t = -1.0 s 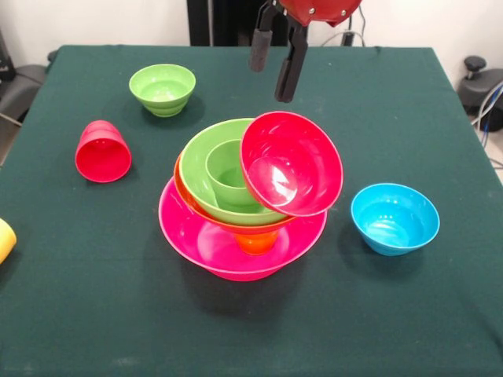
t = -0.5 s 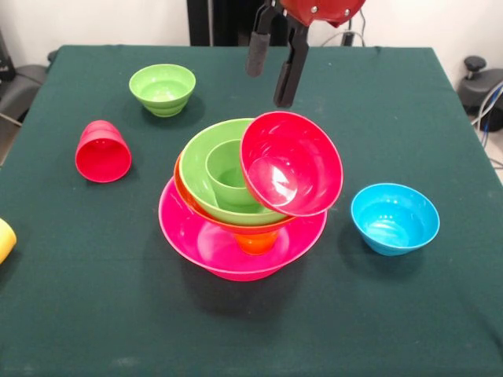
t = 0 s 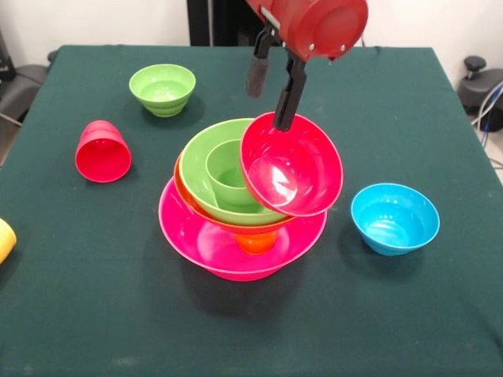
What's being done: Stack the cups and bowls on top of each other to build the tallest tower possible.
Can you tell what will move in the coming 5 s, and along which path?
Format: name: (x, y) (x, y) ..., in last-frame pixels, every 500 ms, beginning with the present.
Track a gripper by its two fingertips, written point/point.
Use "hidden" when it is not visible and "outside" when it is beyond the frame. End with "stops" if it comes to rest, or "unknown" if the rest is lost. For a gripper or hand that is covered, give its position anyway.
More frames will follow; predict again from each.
robot gripper: (253, 95)/(281, 129) (243, 109)/(266, 145) (229, 130)/(251, 167) (233, 141)/(255, 179) (240, 145)/(265, 183) (254, 119)/(285, 154) (258, 82)/(295, 114) (256, 65)/(296, 97) (260, 76)/(302, 107) (257, 89)/(297, 119) (251, 99)/(288, 129)

